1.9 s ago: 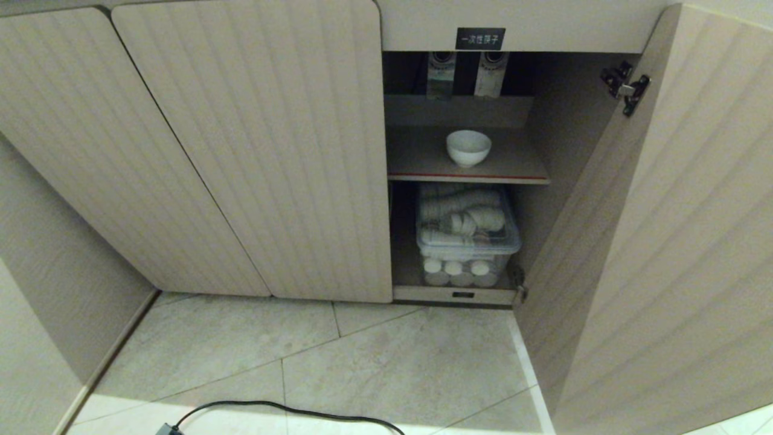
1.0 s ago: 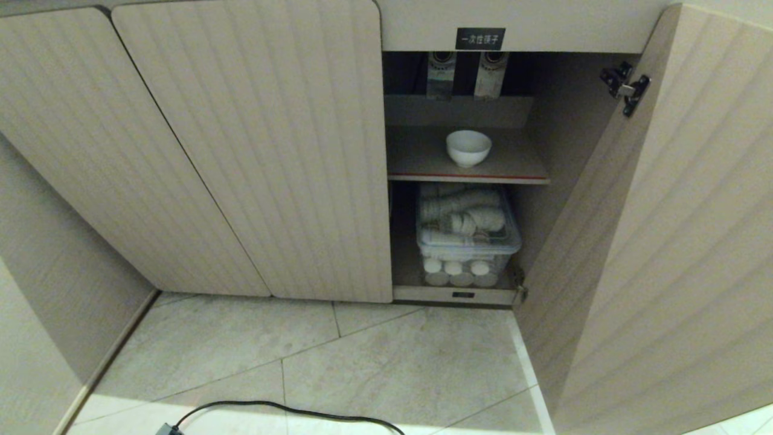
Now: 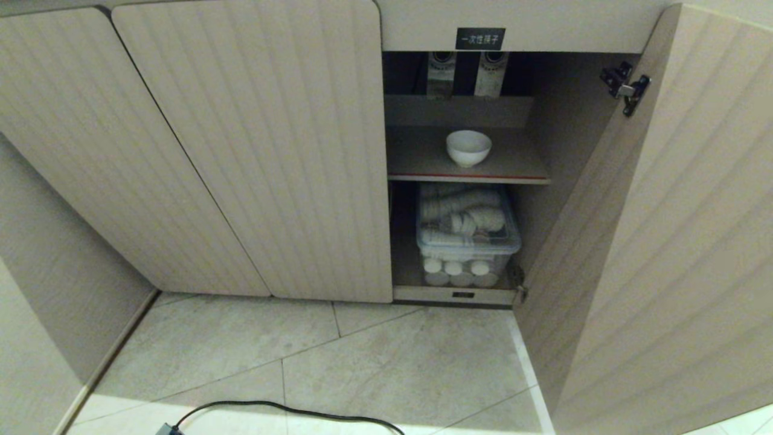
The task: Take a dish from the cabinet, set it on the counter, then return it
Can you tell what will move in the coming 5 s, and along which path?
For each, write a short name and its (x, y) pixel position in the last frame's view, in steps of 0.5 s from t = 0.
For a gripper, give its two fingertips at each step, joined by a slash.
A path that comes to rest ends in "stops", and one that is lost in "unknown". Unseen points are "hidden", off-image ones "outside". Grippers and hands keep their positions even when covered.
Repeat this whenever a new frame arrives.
white ceramic bowl: (469, 149) (469, 149) (469, 149) (477, 149) (515, 149) (536, 148) (535, 147) (538, 152) (547, 167) (564, 189) (573, 200)

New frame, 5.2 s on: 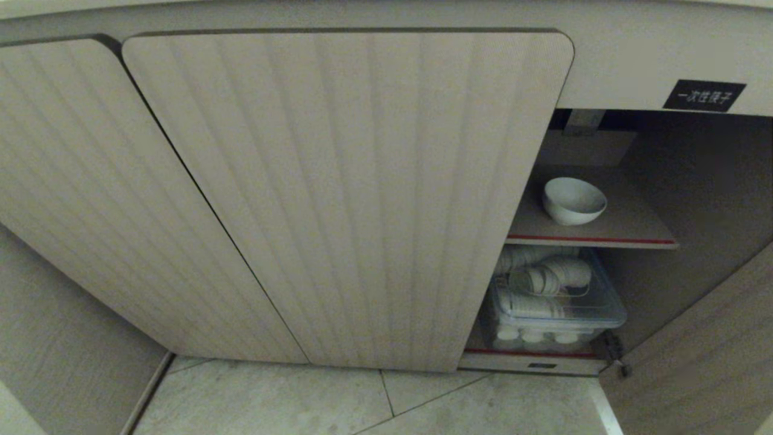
robot's right gripper: outside outside outside outside outside outside outside outside (769, 377)/(772, 376) (695, 306)/(698, 306) (666, 248)/(668, 247)

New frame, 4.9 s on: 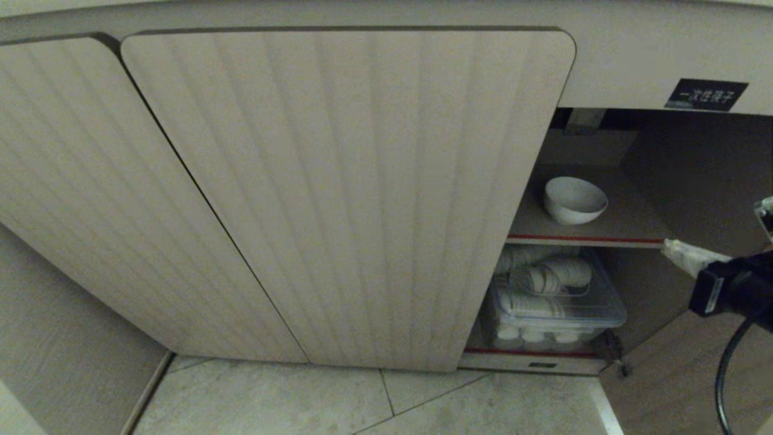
robot's right gripper: (666, 250)/(668, 249) (663, 240)/(665, 239) (649, 218)/(651, 218) (638, 201)/(640, 201) (639, 187)/(641, 187) (635, 180)/(637, 180) (621, 180)/(651, 182) (619, 179)/(669, 184) (615, 178)/(673, 183) (611, 182)/(672, 188) (600, 184)/(657, 190)

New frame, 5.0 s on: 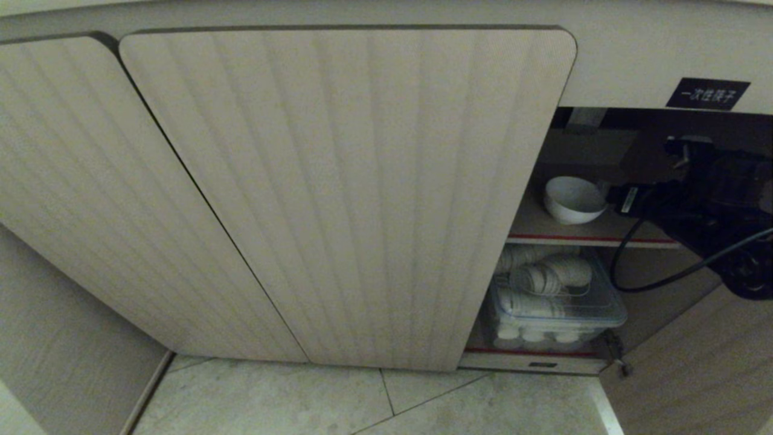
robot's right gripper: (600, 184)/(657, 190) (596, 187)/(652, 194) (593, 189)/(647, 199) (588, 194)/(640, 203) (588, 197)/(640, 206) (588, 200)/(640, 209) (585, 202)/(637, 211) (581, 201)/(631, 210) (580, 199)/(630, 208) stops

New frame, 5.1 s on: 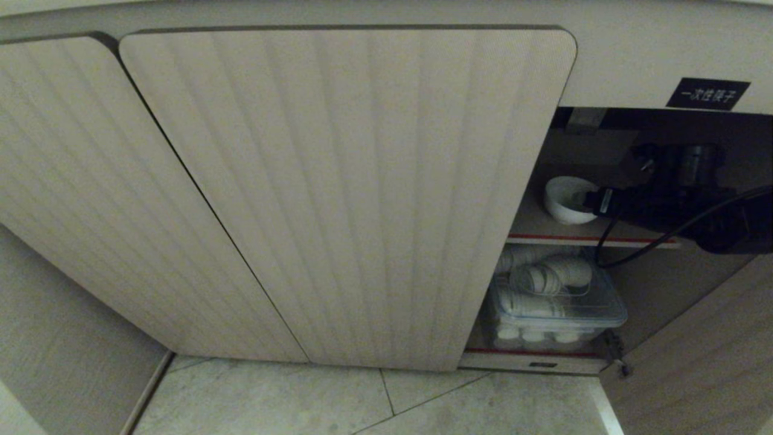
robot's right gripper: (575, 197)/(624, 206) (574, 200)/(622, 209) (573, 203)/(621, 211) (572, 206)/(621, 214) (571, 205)/(619, 214) (571, 198)/(618, 208) (570, 200)/(618, 210) (570, 203)/(618, 213) (575, 204)/(614, 213) (593, 207)/(596, 207) (593, 208)/(596, 208)

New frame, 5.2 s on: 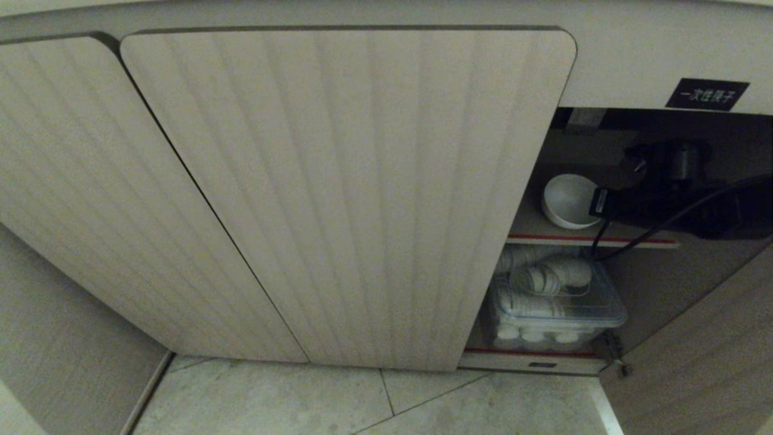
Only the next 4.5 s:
white ceramic bowl: (572, 202) (575, 207) (579, 213) (579, 210) (580, 205) (581, 205) (586, 212) (593, 227) (602, 248) (615, 279)
robot's right gripper: (593, 209)/(596, 209) (596, 214)/(599, 214) (599, 218)/(603, 219) (599, 216)/(603, 217) (601, 209)/(604, 211) (602, 211)/(605, 213) (607, 217)/(610, 219) (615, 232)/(619, 234) (627, 252)/(631, 253) (638, 283)/(643, 284)

